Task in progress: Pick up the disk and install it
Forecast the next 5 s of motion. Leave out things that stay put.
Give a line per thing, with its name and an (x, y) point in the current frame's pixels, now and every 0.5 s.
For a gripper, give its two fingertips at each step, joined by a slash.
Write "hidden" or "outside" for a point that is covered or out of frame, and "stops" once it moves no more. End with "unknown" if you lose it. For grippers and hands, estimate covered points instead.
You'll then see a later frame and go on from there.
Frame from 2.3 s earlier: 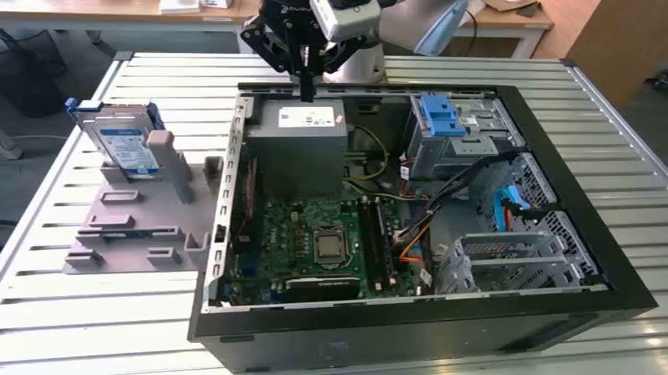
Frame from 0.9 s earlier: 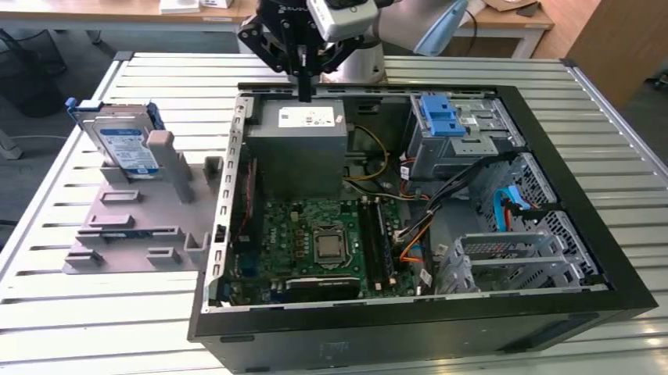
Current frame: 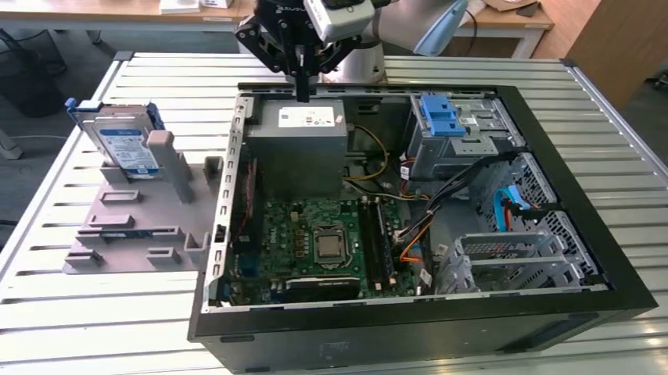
gripper: (306, 98)/(305, 98) (305, 98)/(305, 98) (304, 99)/(304, 99) (302, 98)/(301, 98) (299, 97)/(299, 97) (297, 95)/(296, 95) (291, 93)/(291, 93) (286, 91)/(286, 91) (280, 90)/(279, 90) stops

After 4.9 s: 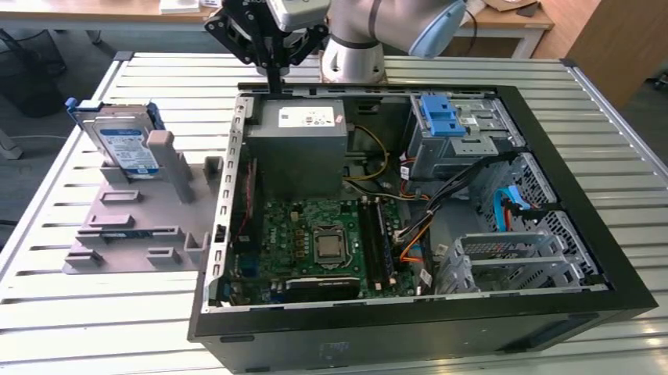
gripper: (279, 90)/(278, 90) (276, 90)/(275, 90) (271, 90)/(270, 90) (265, 89)/(265, 89) (259, 88)/(258, 88) (253, 88)/(253, 88) (249, 87)/(249, 87) stops

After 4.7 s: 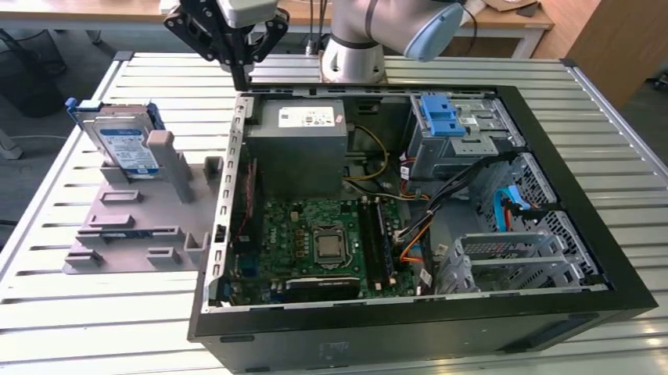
gripper: (246, 88)/(245, 88) (244, 88)/(244, 88) (243, 88)/(242, 88) (242, 88)/(241, 88) (242, 88)/(241, 88) (241, 88)/(240, 88) (237, 88)/(236, 88) (232, 87)/(232, 87) (225, 87)/(225, 87) (218, 87)/(218, 87) (218, 87)/(217, 87)

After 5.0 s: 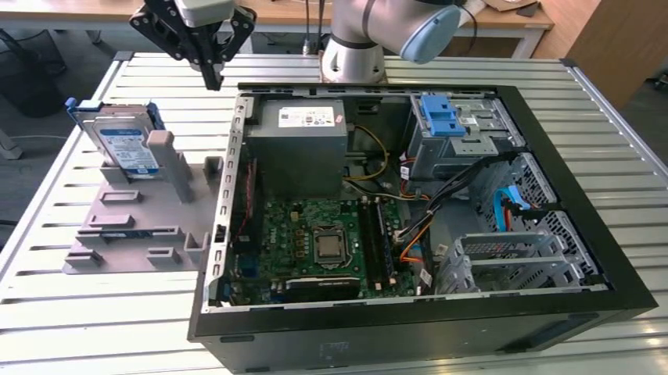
gripper: (218, 87)/(217, 87) (216, 87)/(215, 87) (209, 87)/(209, 87) (203, 87)/(203, 87) (199, 87)/(198, 87) (193, 87)/(193, 87) (188, 86)/(187, 86) (183, 84)/(182, 84) (180, 82)/(180, 82) (177, 81)/(176, 81) (172, 81)/(171, 81)

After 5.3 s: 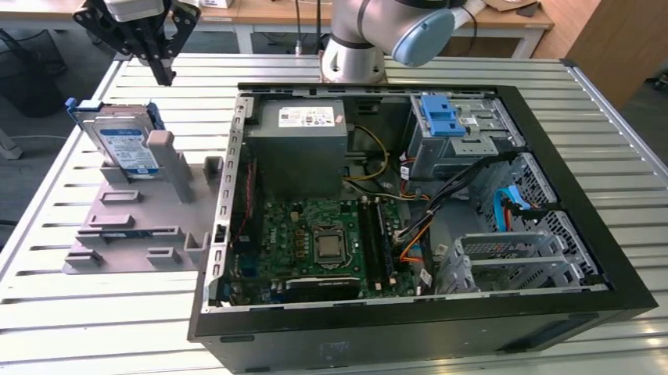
gripper: (169, 81)/(169, 81) (169, 81)/(169, 81) (167, 81)/(166, 81) (160, 81)/(160, 81) (153, 82)/(152, 82) (146, 81)/(146, 81) (146, 81)/(145, 81) (143, 81)/(143, 81) (140, 80)/(140, 80) (136, 80)/(135, 80) (130, 79)/(129, 79)

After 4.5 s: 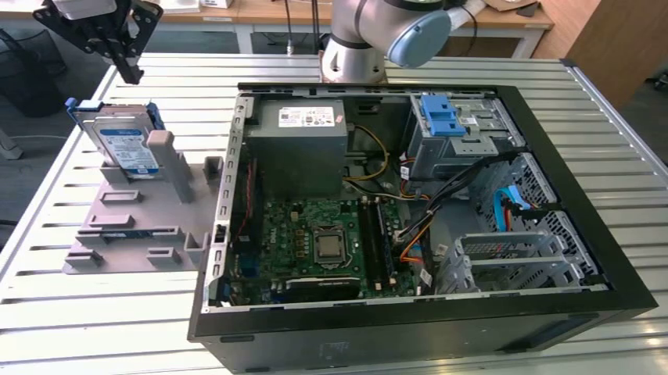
gripper: (136, 80)/(135, 80) (130, 79)/(129, 79) (123, 78)/(123, 78) (116, 78)/(115, 78) (109, 79)/(109, 79) (106, 82)/(105, 82) (95, 83)/(95, 83) (88, 83)/(88, 83) (83, 82)/(82, 82) stops

